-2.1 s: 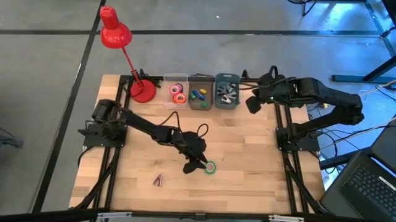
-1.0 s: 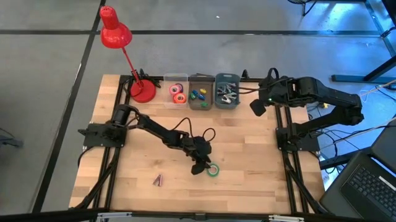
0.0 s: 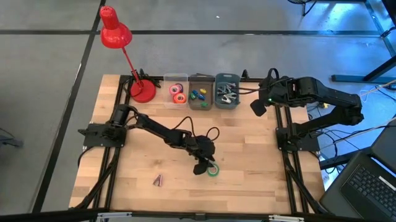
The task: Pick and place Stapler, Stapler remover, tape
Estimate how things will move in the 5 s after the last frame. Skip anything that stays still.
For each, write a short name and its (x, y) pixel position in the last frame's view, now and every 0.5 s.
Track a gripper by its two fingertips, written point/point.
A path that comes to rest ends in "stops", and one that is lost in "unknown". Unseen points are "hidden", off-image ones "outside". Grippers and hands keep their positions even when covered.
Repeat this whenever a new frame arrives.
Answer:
green tape roll: (213, 170) (213, 170) (209, 163) (203, 145) (183, 93) (177, 82) (183, 81) stops
robot's left gripper: (214, 162)/(214, 167) (213, 163)/(212, 168) (213, 165)/(212, 168) (205, 142)/(205, 143) (183, 88)/(184, 89) (176, 77)/(177, 78) (184, 77)/(185, 77) (174, 81)/(178, 86) (167, 117)/(167, 123) (160, 151)/(164, 154) (160, 175)/(166, 176)

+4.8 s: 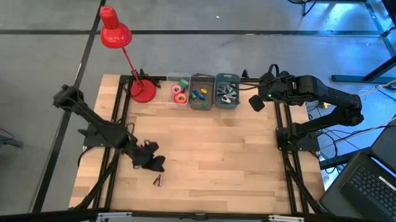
robot's left gripper: (159, 170)/(164, 171) (157, 177)/(164, 179) (152, 178)/(159, 181) (148, 180)/(155, 183) (151, 179)/(156, 181) (151, 183)/(156, 186) (151, 185)/(155, 188) (151, 185)/(155, 187) (151, 181)/(155, 184) stops

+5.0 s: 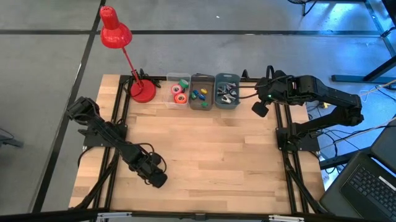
pink staple remover: hidden hidden hidden (174, 178) (208, 126) (216, 105) (216, 91) (218, 89) stops
robot's left gripper: (151, 180)/(155, 182) (151, 181)/(155, 183) (153, 183)/(153, 183) (171, 177)/(171, 177) (209, 126)/(209, 126) (210, 98)/(210, 99) (216, 91)/(216, 91) (218, 89)/(218, 89) stops
robot's right gripper: (258, 93)/(259, 92) (258, 93)/(259, 92) (258, 93)/(259, 92) (258, 94)/(259, 93) (251, 92)/(252, 91) (239, 88)/(240, 87) (231, 96)/(232, 92) (221, 99)/(222, 94) (220, 97)/(222, 92) stops

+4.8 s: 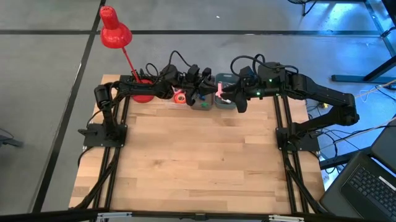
pink staple remover: (220, 91) (221, 90) (223, 89) (225, 86) (228, 82) (231, 78) (227, 78) (223, 80) (221, 86) (222, 90) (222, 93)
robot's left gripper: (219, 90)/(219, 90) (221, 87)/(221, 87) (222, 90)/(222, 90) (223, 91)/(223, 91) (223, 93)/(220, 96) (203, 75)/(200, 84) (184, 80)/(186, 86) stops
robot's right gripper: (221, 95)/(223, 90) (221, 94)/(222, 91) (222, 94)/(222, 93) (235, 85)/(236, 85) (247, 89)/(247, 88) (233, 84)/(234, 83) (226, 85)/(227, 85) (225, 88)/(225, 87) (222, 90)/(222, 90) (225, 97)/(225, 96) (224, 95)/(228, 91)

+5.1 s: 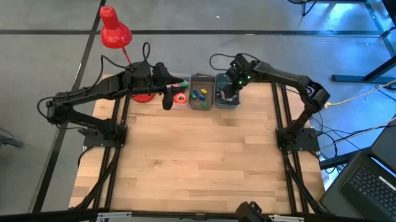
robot's left gripper: (184, 81)/(186, 87) (184, 81)/(186, 87) (184, 81)/(186, 87) (184, 81)/(186, 87) (184, 81)/(186, 87) (184, 81)/(186, 87) (171, 79)/(173, 85) (147, 102)/(146, 109) (155, 115)/(155, 121) (157, 119)/(157, 125) (157, 118)/(157, 125)
robot's right gripper: (224, 94)/(229, 89) (234, 102)/(240, 98) (240, 108)/(240, 108) (249, 126)/(249, 126) stops

